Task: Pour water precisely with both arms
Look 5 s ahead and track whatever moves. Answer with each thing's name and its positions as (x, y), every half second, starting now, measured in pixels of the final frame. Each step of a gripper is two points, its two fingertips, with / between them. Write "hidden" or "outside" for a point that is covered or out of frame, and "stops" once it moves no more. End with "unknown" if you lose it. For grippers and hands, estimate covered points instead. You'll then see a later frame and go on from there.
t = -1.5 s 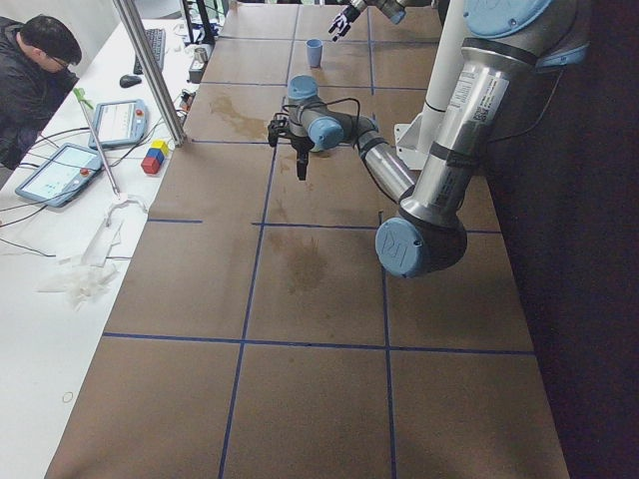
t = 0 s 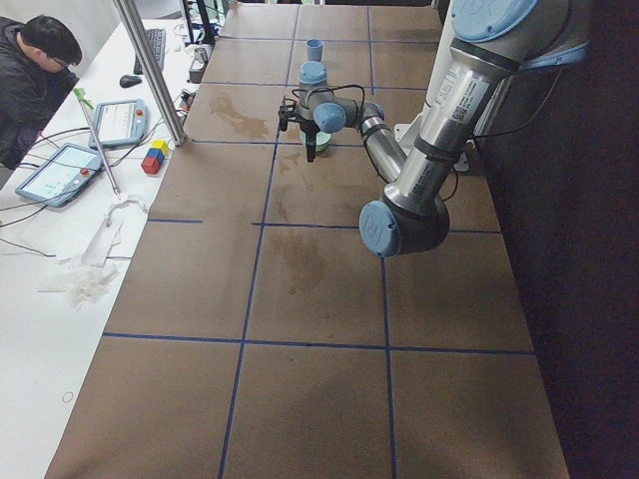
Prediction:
light green bowl: (316, 140) (315, 139) (314, 139) (313, 139) (307, 138) (297, 136) (291, 135) hidden hidden hidden hidden
robot's left gripper: (311, 162)/(311, 143) (314, 152)/(311, 133) (318, 154)/(314, 136) (319, 153)/(317, 146) (317, 149)/(317, 148) (305, 143)/(305, 142) (289, 159)/(289, 158) (272, 202)/(272, 202) (283, 253)/(283, 252) (285, 284)/(285, 283) (290, 282)/(290, 281)

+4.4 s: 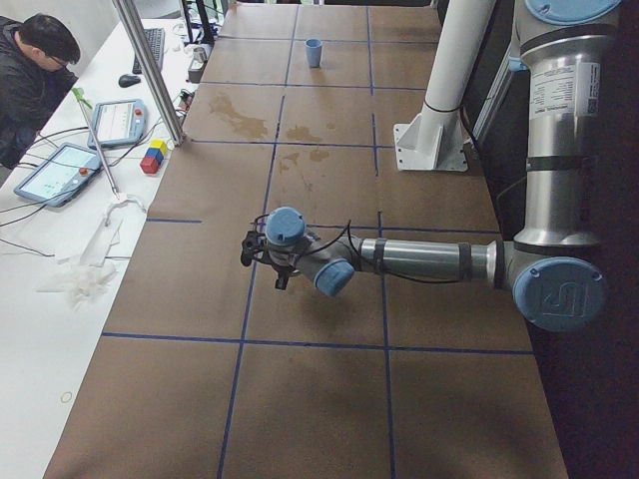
robot's left gripper: (286, 279)/(286, 279) (287, 284)/(287, 283) (296, 279)/(296, 278) (299, 282)/(299, 276) (296, 288)/(299, 262) (287, 294)/(291, 265) (271, 312)/(283, 282) (279, 339)/(292, 305) (286, 350)/(297, 314) (293, 358)/(302, 321) (298, 362)/(307, 325)

